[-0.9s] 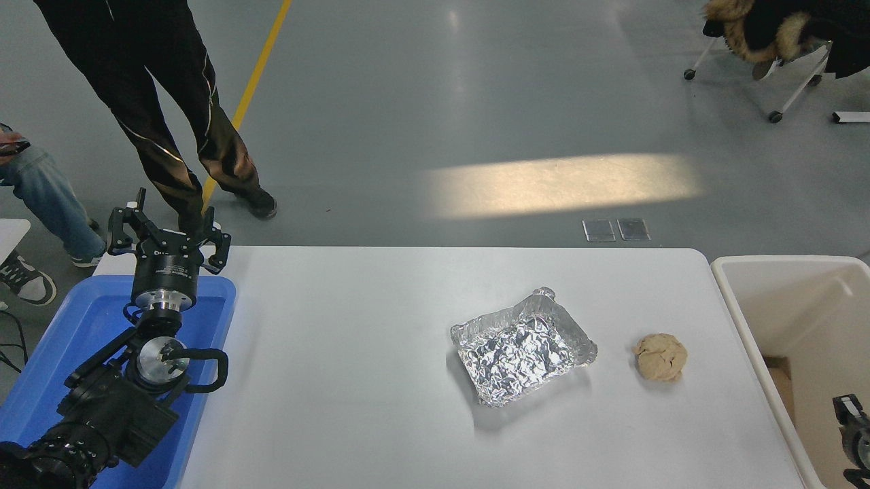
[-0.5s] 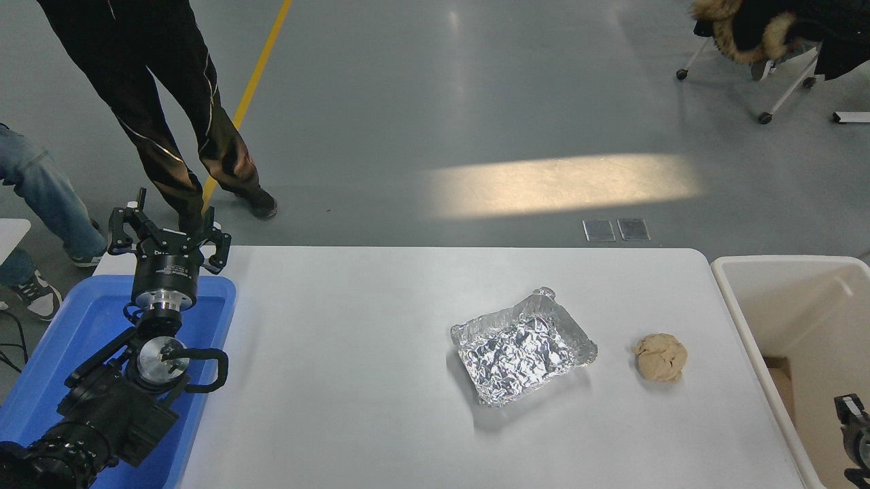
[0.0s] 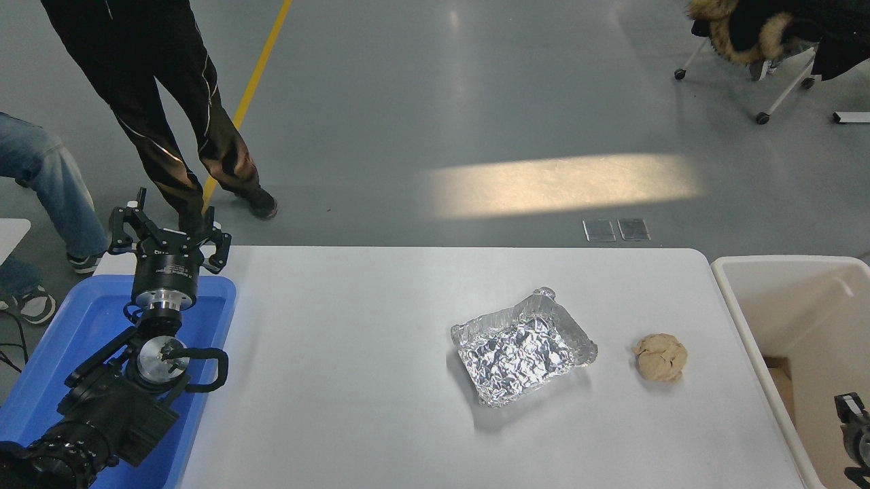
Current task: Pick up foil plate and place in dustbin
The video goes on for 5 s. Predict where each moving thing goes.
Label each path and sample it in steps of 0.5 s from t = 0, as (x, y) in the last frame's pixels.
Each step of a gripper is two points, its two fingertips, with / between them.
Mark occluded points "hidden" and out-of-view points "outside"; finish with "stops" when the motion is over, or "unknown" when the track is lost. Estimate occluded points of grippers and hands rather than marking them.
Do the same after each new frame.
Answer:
robot's right gripper: (853, 431)/(854, 434) (848, 370)/outside (825, 314)/(865, 368) (747, 253)/(815, 292) (655, 227)/(734, 258) (638, 210)/(721, 238) (636, 254)/(710, 284) (609, 316)/(661, 360) (558, 350)/(598, 396) (550, 361)/(583, 401) (554, 380)/(554, 380)

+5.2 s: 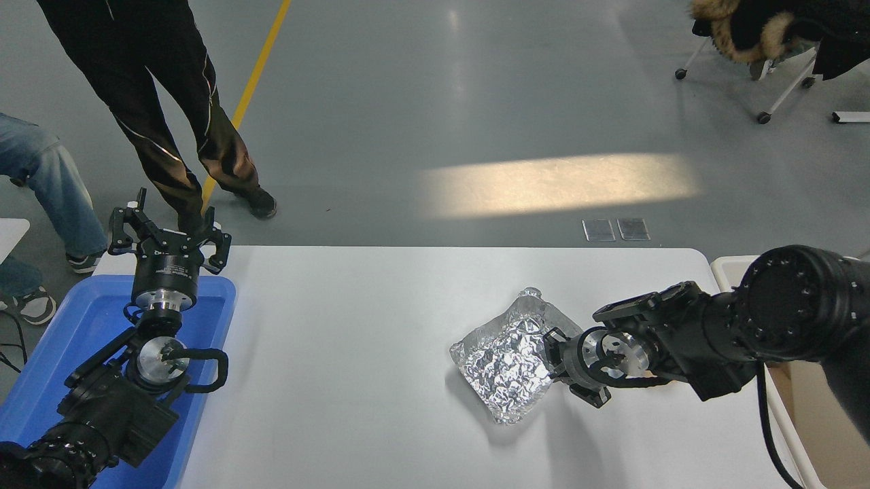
crinkled aluminium foil plate: (519, 355) (518, 340) (551, 278) (593, 235) (662, 249) (760, 305) (828, 368) (805, 416) hidden hidden hidden
robot's right gripper: (556, 377)/(556, 377) (563, 355)/(563, 355) (608, 285)/(608, 285) (670, 224)/(670, 224) (729, 260)/(729, 260) (827, 329)/(827, 329) outside outside (840, 322)/outside (717, 268)/(777, 310) (669, 230)/(749, 264)

